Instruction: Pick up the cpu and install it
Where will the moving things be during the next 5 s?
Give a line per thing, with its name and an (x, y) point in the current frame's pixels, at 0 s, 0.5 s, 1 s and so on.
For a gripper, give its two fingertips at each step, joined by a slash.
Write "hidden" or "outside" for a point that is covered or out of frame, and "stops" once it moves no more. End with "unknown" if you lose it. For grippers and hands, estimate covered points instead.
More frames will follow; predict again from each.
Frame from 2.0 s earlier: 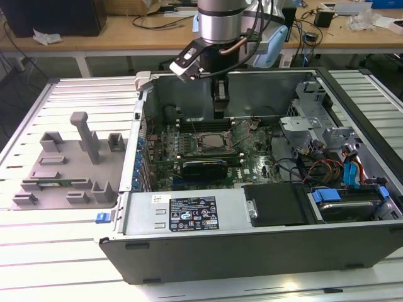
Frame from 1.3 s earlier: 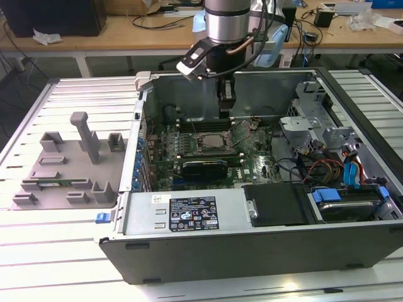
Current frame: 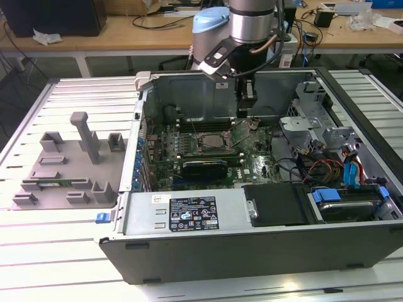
metal CPU socket load plate: (238, 133) (238, 133) (238, 133) (238, 133) (238, 133) (238, 133) (238, 133) (237, 132) (235, 132) (230, 134) (224, 136)
gripper: (242, 119)/(242, 119) (246, 120)/(246, 120) (252, 122)/(252, 122) (257, 126)/(257, 126) (257, 130)/(256, 129) (256, 130)/(256, 130) (255, 130)/(255, 130) (252, 131)/(252, 130) (249, 131)/(249, 130) (244, 130)/(244, 129) (239, 129)/(239, 129)

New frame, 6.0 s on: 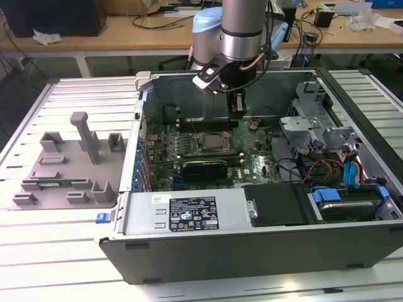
gripper: (233, 128)/(233, 128) (233, 128)/(233, 128) (230, 129)/(230, 129) (222, 131)/(222, 131) (216, 133)/(216, 133) stops

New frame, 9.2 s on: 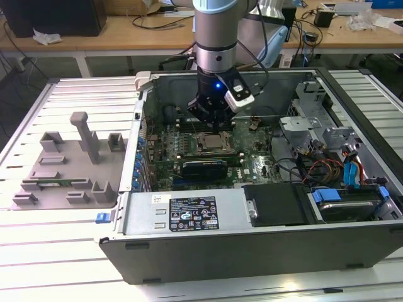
gripper: (216, 134)/(215, 134) (215, 135)/(215, 135) (212, 136)/(212, 136) (209, 137)/(209, 137) (206, 139)/(206, 139) (203, 140)/(203, 140) (202, 142)/(202, 142) (202, 142)/(202, 142) (202, 142)/(202, 142) (202, 141)/(202, 141) (202, 138)/(202, 138)

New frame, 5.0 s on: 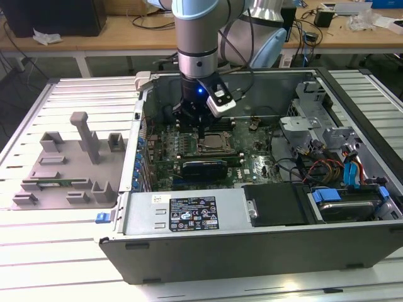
gripper: (202, 138)/(202, 138) (202, 137)/(202, 137) (205, 137)/(204, 137) (211, 137)/(211, 137) (214, 137)/(214, 137) (215, 138)/(214, 138) (215, 140)/(215, 140) (215, 135)/(215, 135) stops

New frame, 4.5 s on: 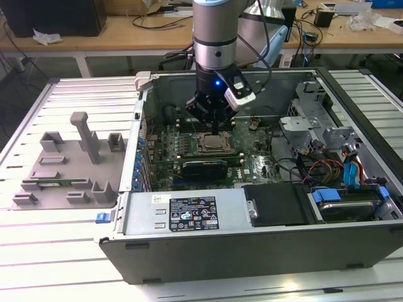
gripper: (215, 135)/(215, 135) (214, 135)/(213, 135) (209, 135)/(209, 135) (207, 135)/(206, 135) (196, 136)/(196, 136) (185, 135)/(184, 135) (185, 132)/(185, 132) (185, 129)/(185, 129) (185, 125)/(185, 125) stops

